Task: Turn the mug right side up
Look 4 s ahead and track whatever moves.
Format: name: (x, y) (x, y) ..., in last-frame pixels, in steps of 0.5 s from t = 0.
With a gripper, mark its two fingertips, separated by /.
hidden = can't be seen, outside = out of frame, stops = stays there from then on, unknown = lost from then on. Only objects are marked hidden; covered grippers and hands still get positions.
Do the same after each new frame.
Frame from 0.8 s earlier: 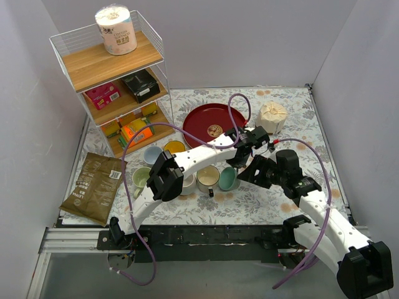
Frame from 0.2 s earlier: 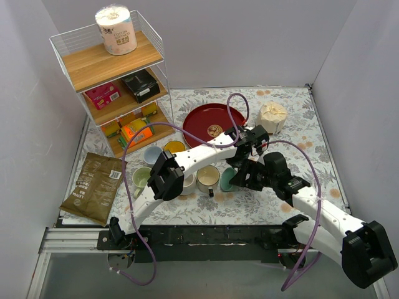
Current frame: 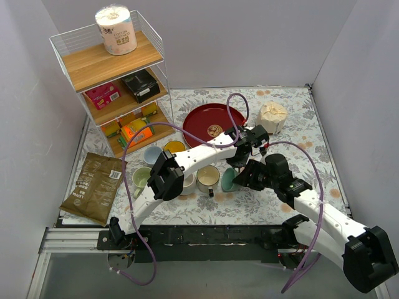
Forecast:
teal mug: (231, 179) (231, 178) (233, 177) (238, 180) (240, 184) (237, 181) (234, 178) stops
robot's left gripper: (232, 166)/(234, 166) (231, 165)/(236, 167) (231, 161)/(241, 164) (230, 154)/(244, 157) (227, 148)/(243, 152) (224, 147)/(241, 151) (214, 140)/(237, 144) (189, 141)/(216, 145) (146, 134)/(174, 131)
robot's right gripper: (233, 180)/(241, 182) (237, 178)/(241, 180) (240, 178)/(243, 179) (245, 182)/(246, 183) (249, 192)/(249, 192) (247, 186)/(247, 186) (241, 173)/(247, 176) (243, 153)/(262, 159) (267, 121)/(290, 127)

